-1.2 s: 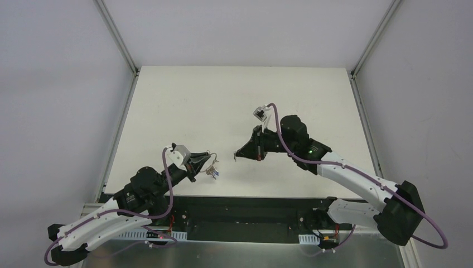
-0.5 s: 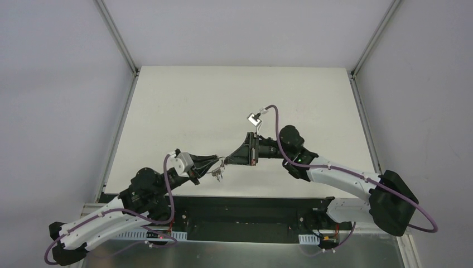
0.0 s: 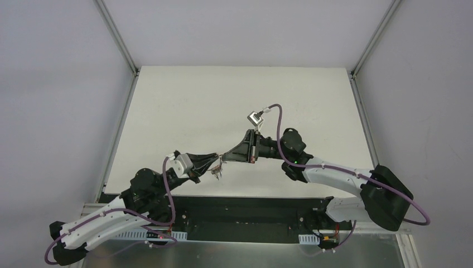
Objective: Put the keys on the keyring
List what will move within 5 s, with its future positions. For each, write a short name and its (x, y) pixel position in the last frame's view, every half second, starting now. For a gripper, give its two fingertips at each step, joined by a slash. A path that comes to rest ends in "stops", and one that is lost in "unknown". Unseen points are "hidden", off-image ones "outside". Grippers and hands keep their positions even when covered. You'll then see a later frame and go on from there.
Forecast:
metal keyring with tagged keys: (216, 166) (214, 165) (214, 165) (214, 167) (214, 167) (215, 166) (217, 165) (220, 164) (222, 164) (226, 163) (230, 160)
key with black tag: (221, 161) (219, 164) (218, 164) (217, 164) (217, 165) (217, 165) (220, 162) (223, 159) (226, 159) (231, 160) (235, 165)
robot's left gripper: (217, 153)/(218, 154) (215, 153)/(216, 154) (215, 153)/(215, 154) (216, 155)/(216, 156) (216, 156)/(217, 158) (218, 157)/(218, 158) (219, 159)/(220, 160) (221, 158)/(224, 163) (223, 160)/(224, 161) (225, 159)/(227, 164) (225, 159)/(226, 160)
robot's right gripper: (222, 156)/(222, 156) (218, 160)/(218, 160) (217, 159)/(217, 159) (217, 158)/(217, 158) (217, 158)/(217, 158) (216, 158)/(216, 158) (220, 154)/(220, 154) (221, 153)/(221, 153) (225, 150)/(225, 150) (230, 154)/(230, 154) (236, 159)/(236, 159)

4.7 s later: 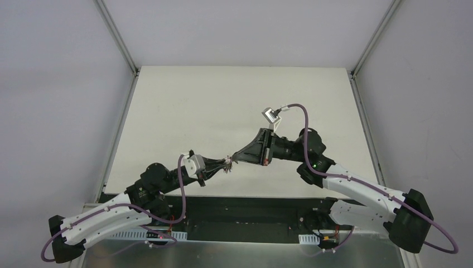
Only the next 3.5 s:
metal keyring with tagged keys: (228, 163) (231, 155) (236, 145) (240, 143) stops
key with black tag: (234, 160) (238, 159) (243, 146) (245, 144) hidden hidden hidden (239, 130)
robot's left gripper: (226, 161)/(227, 162) (228, 153)/(228, 155) (231, 141)/(232, 142) (235, 132)/(236, 132) (238, 131)/(244, 136) (239, 117)/(257, 132) (225, 123)/(245, 135) (204, 126)/(226, 134)
robot's right gripper: (232, 156)/(232, 156) (241, 160)/(241, 159) (254, 154)/(258, 155) (260, 158)/(266, 159) (265, 158)/(272, 160) (270, 152)/(284, 157) (270, 139)/(290, 145) (277, 125)/(299, 132)

